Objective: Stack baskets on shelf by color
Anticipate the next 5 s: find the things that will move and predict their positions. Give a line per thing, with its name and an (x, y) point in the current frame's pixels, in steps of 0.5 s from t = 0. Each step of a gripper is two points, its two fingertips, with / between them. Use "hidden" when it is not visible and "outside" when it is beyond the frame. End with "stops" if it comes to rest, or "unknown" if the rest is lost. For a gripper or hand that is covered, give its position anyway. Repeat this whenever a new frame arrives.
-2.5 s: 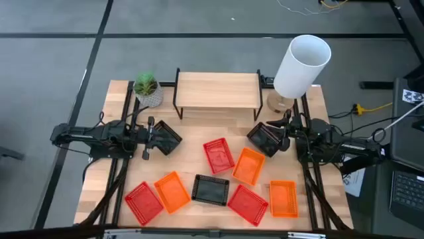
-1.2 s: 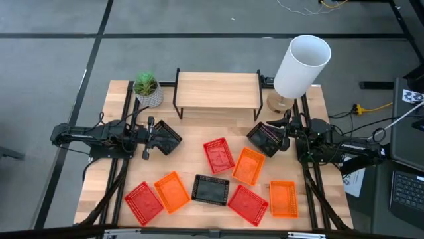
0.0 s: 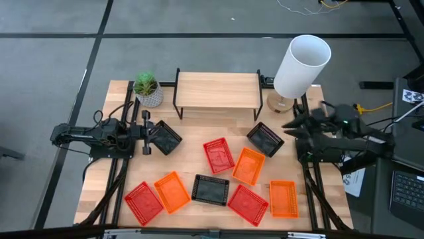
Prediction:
black plastic basket: (266, 139) (266, 139) (266, 139) (266, 139) (266, 139) (266, 143) (270, 139) (269, 139) (269, 139) (270, 139) (266, 130)
robot's left gripper: (167, 129)/(167, 133) (166, 126)/(166, 130) (164, 120)/(165, 124) stops
robot's right gripper: (281, 131)/(280, 127) (280, 148)/(280, 145) (274, 148)/(273, 144) (275, 153)/(273, 149) (276, 154)/(274, 150) (281, 155)/(280, 151) (272, 156)/(271, 152) (271, 157)/(270, 152) (275, 155)/(274, 151) (272, 157)/(271, 153) (269, 149)/(269, 148)

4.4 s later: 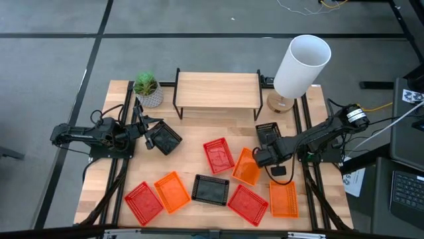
black plastic basket: (269, 139) (274, 137) (238, 100) (244, 89) (248, 83) stops
robot's right gripper: (272, 158)/(272, 153) (272, 151)/(272, 151) (239, 117)/(239, 117) (245, 89)/(245, 89) (246, 98)/(246, 98) (244, 100)/(245, 95) (243, 93)/(244, 87) (239, 94)/(240, 89) (235, 92)/(236, 87) (245, 127)/(245, 122) (259, 157)/(260, 152)

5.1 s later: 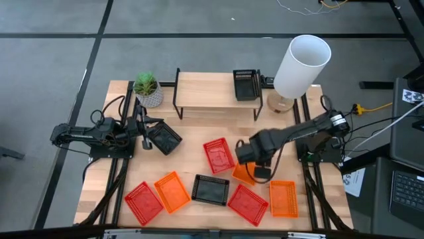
orange plastic basket: (248, 166) (248, 166) (248, 166) (249, 166) (252, 163) (247, 146) (224, 112) (214, 88) (215, 82) (218, 84) (217, 85)
robot's right gripper: (264, 162)/(265, 157) (242, 180)/(242, 174) (234, 180)/(236, 175) (236, 180)/(238, 176) (241, 180)/(242, 176) (251, 172)/(251, 172) (223, 139)/(224, 139) (209, 95)/(209, 95) (215, 97)/(215, 97) (215, 99)/(216, 97) (211, 102)/(212, 97)

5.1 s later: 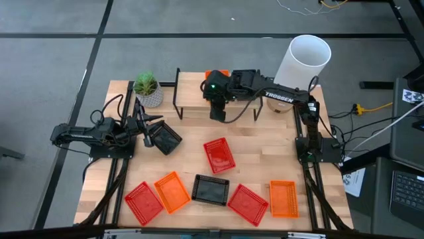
orange plastic basket: (284, 199) (284, 199) (284, 199) (284, 199) (268, 176) (253, 153) (247, 149) stops
black plastic basket: (164, 137) (164, 137) (164, 137) (164, 137) (164, 137) (164, 137) (164, 137) (164, 137) (164, 137) (169, 141) (173, 143)
robot's left gripper: (163, 116)/(164, 120) (163, 116)/(164, 120) (163, 117)/(164, 121) (163, 117)/(164, 121) (163, 117)/(164, 121) (163, 117)/(164, 121) (165, 120)/(165, 123) (161, 135)/(162, 138) (171, 137)/(172, 140) (187, 148)/(188, 151) (182, 157)/(182, 160)
robot's right gripper: (210, 106)/(211, 101) (238, 165)/(238, 160) (271, 202)/(273, 197) (279, 199)/(282, 195) (262, 167)/(266, 164) (247, 144)/(250, 141) (243, 154)/(246, 149) (249, 154)/(252, 150) stops

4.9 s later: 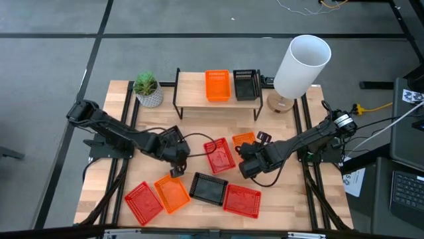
red plastic basket: (219, 155) (219, 155) (219, 155) (209, 140) (193, 115) (179, 80) (186, 85) (192, 86) stops
robot's left gripper: (183, 156)/(184, 160) (176, 154)/(177, 158) (163, 134)/(164, 138) (160, 127)/(161, 131) (168, 141)/(168, 145) (169, 143)/(169, 147) (173, 150)/(172, 154) stops
robot's right gripper: (249, 153)/(251, 148) (236, 167)/(235, 162) (227, 172)/(226, 167) (227, 169)/(227, 166) (214, 167)/(214, 167) (183, 102)/(183, 102) (189, 102)/(189, 102) (194, 102)/(194, 102) (194, 101)/(195, 100) (194, 101)/(194, 100) (195, 100)/(196, 95)

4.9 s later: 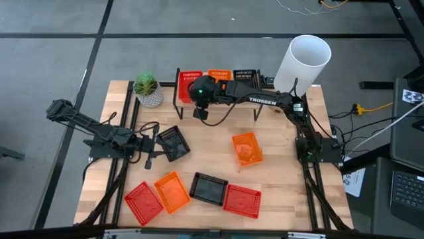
orange plastic basket: (247, 149) (247, 149) (247, 149) (247, 149) (248, 150) (244, 141) (223, 95) (218, 72) (222, 71) (222, 75) (221, 79)
robot's right gripper: (195, 100)/(197, 96) (193, 105)/(195, 99) (230, 160)/(229, 154) (246, 169)/(245, 163) (254, 169)/(254, 164) (244, 167)/(244, 167) (214, 120)/(214, 120) (218, 88)/(218, 88) (214, 87)/(214, 87) (220, 92)/(220, 92) (220, 93)/(220, 90)

